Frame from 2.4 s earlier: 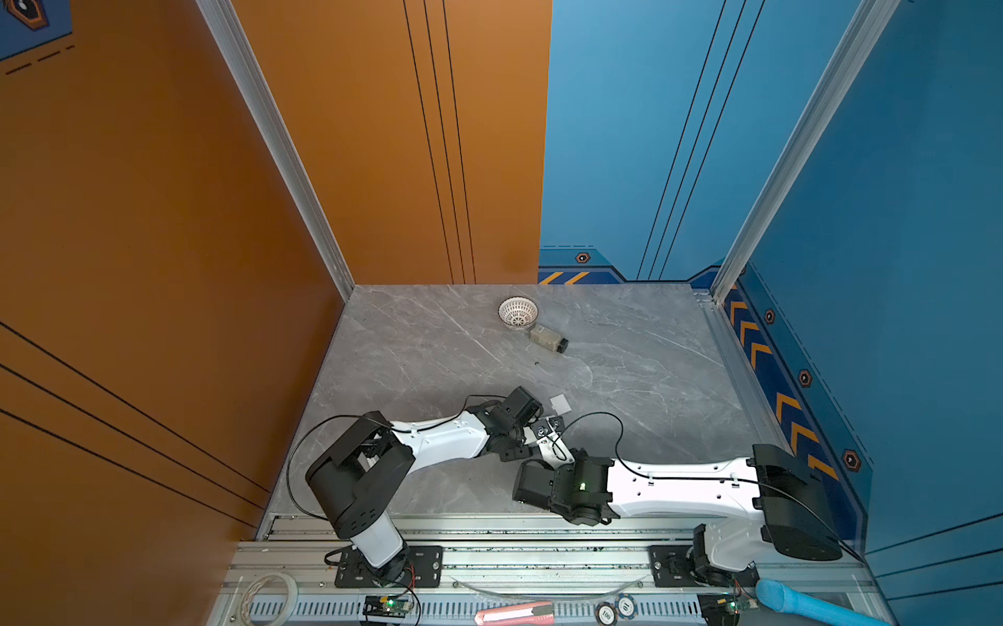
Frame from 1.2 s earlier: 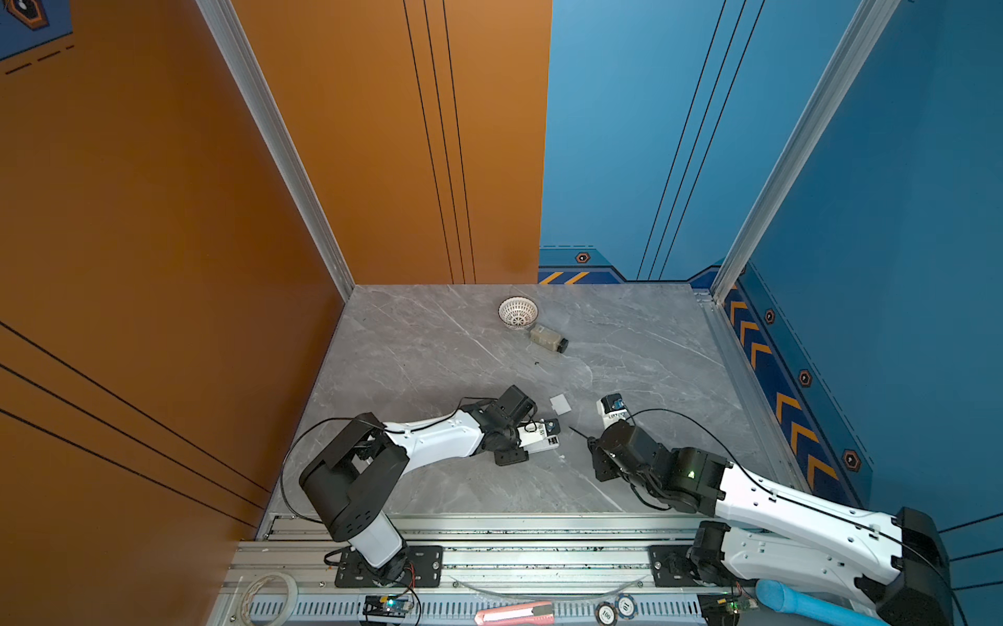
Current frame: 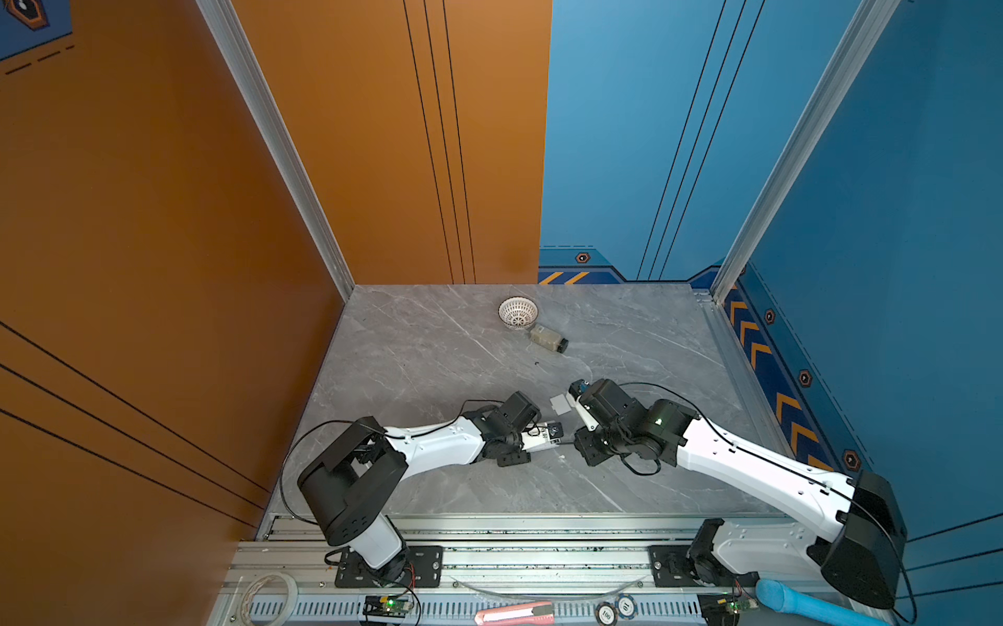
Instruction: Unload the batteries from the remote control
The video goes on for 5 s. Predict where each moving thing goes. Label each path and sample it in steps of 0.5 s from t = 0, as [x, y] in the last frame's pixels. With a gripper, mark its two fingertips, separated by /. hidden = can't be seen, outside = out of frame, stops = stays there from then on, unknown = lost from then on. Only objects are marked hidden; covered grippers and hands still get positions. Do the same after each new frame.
black and yellow screwdriver: [591, 446] [589, 443] [588, 437] [586, 437] [586, 437] [577, 441] hidden hidden [608, 434] [616, 438] [617, 439]
robot's right gripper: [576, 446]/[584, 442] [575, 444]/[583, 439] [571, 438]/[579, 434] [570, 440]/[578, 436] [569, 440]/[577, 436] [564, 443]/[571, 438] [559, 457]/[568, 452] [567, 438]/[577, 435] [596, 420]/[605, 420] [611, 434]/[621, 436] [610, 435]/[619, 437]

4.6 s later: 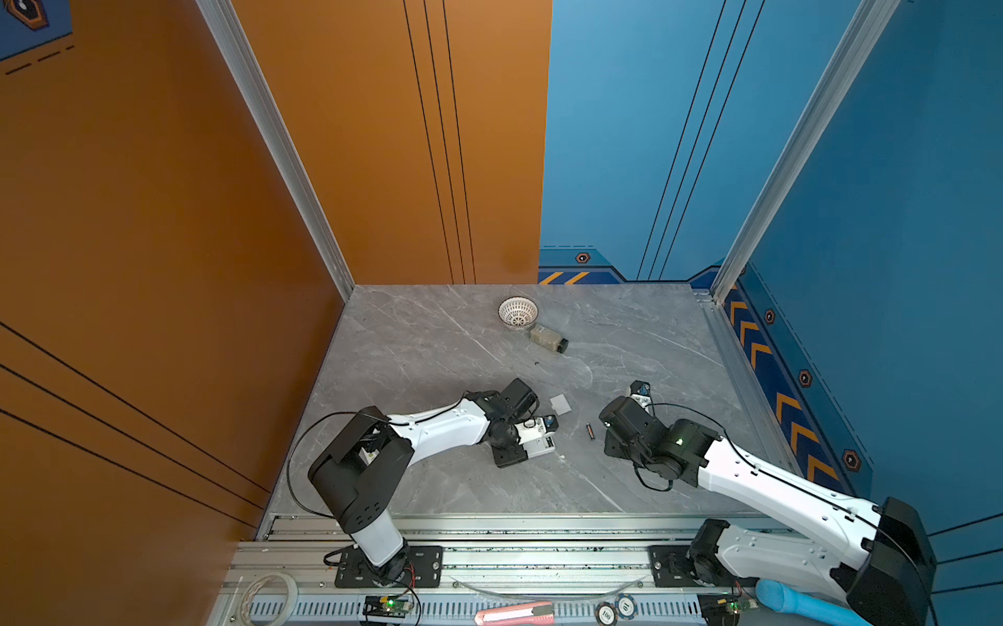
black and yellow screwdriver: [619, 440] [616, 438] [597, 432] [595, 439] stops
robot's right gripper: [613, 434]/[623, 436] [599, 435]/[608, 436] [579, 431]/[588, 431] [576, 443]/[585, 443] [577, 451]/[586, 449] [578, 450]/[588, 448] [577, 448]/[587, 446] [578, 437]/[587, 436] [581, 444]/[591, 443] stops

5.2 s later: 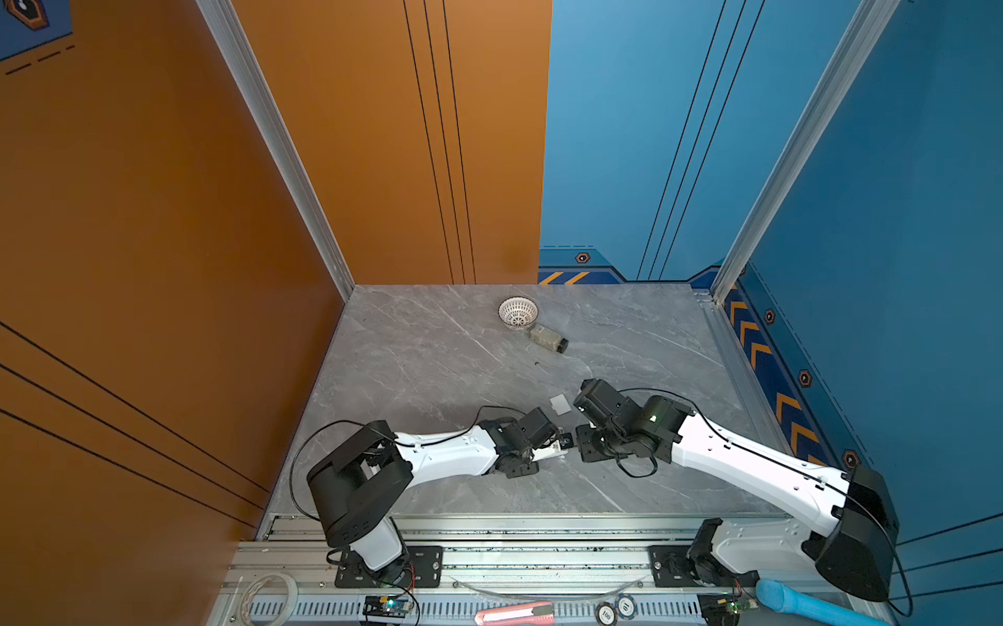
black and yellow screwdriver: [596, 446] [592, 446] [587, 449] hidden hidden [608, 433] [624, 425] stops
robot's left gripper: [523, 436]/[527, 461] [523, 437]/[527, 461] [523, 436]/[527, 461] [524, 436]/[529, 460] [521, 441]/[525, 465] [516, 437]/[525, 466] [512, 404]/[538, 434] [414, 410]/[451, 393] [367, 448]/[403, 422] [353, 466]/[391, 442] [372, 459]/[398, 441]
robot's right gripper: [579, 447]/[589, 445] [577, 449]/[586, 447] [576, 450]/[586, 448] [571, 458]/[580, 454] [575, 449]/[585, 446] [607, 421]/[617, 421] [612, 416]/[622, 418] [618, 412]/[631, 417] [618, 400]/[644, 411] [577, 374]/[612, 383] [559, 356]/[593, 362]

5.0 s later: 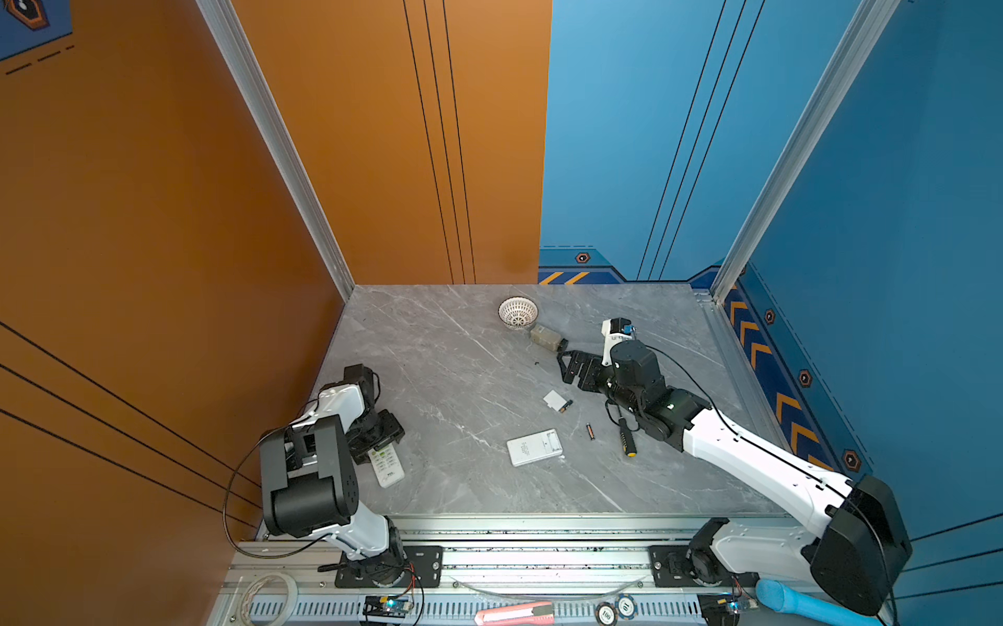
slim white remote control: [384, 460] [414, 446] [452, 406] [462, 389] [451, 345] [440, 302] [474, 326] [508, 351] [496, 342] stops
robot's left gripper: [372, 459]/[398, 441] [403, 445]/[420, 430] [442, 404]/[454, 386] [453, 389]/[464, 371] [444, 349]/[462, 318] [486, 342]/[506, 311] [503, 349]/[516, 325] [508, 341]/[510, 336] [475, 317]/[476, 312] [479, 316]/[480, 312] [484, 317]/[485, 313]
robot's right gripper: [559, 356]/[593, 362] [526, 377]/[557, 382] [463, 398]/[483, 402] [467, 399]/[476, 400] [503, 375]/[508, 374] [570, 351]/[574, 346] [538, 362]/[542, 356] [527, 386]/[542, 363] [526, 345]/[552, 348] [507, 344]/[516, 356] [505, 346]/[510, 354]

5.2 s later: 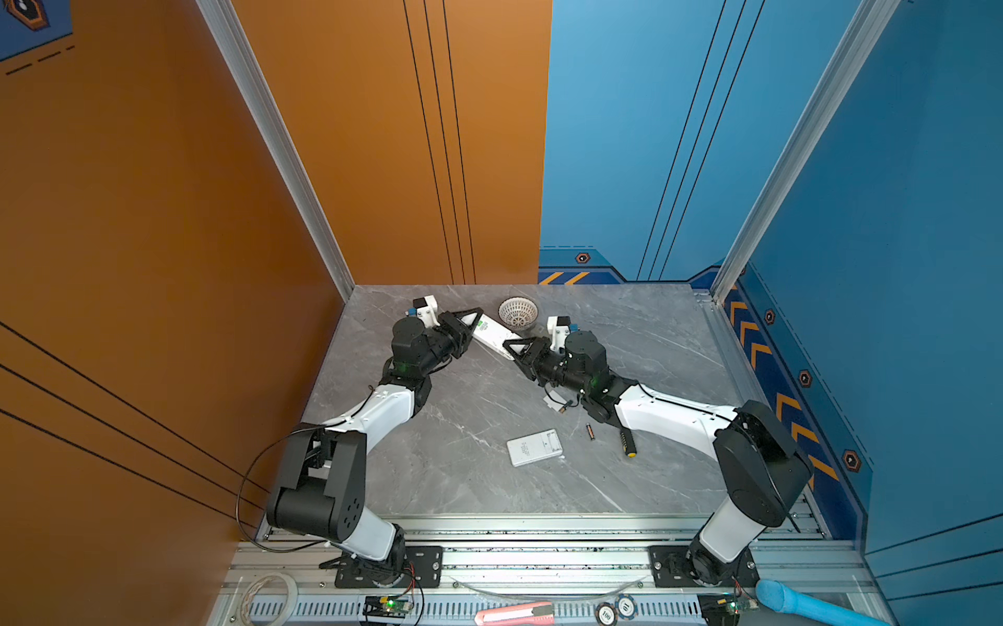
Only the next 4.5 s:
slim white remote control: [495, 336] [497, 341] [494, 343] [491, 346] [487, 352] [485, 364] [497, 384] [499, 404] stops
white battery cover: [509, 347] [511, 352] [509, 354] [510, 357] [515, 360] [549, 366] hidden hidden hidden hidden
robot's left gripper: [481, 314]/[482, 310] [481, 318]/[482, 314] [480, 318]/[481, 314] [478, 323]/[479, 319] [477, 327]/[479, 323] [470, 343]/[472, 339] [486, 364]/[488, 361] [481, 392]/[489, 379] [435, 404]/[452, 375] [469, 377]/[494, 352]
robot's right gripper: [505, 344]/[509, 351] [509, 352]/[514, 360] [512, 354]/[515, 360] [513, 354]/[515, 358] [512, 355]/[513, 357] [539, 354]/[539, 354] [645, 387]/[646, 387] [641, 406]/[664, 417] [618, 423]/[647, 429] [618, 435]/[625, 434]

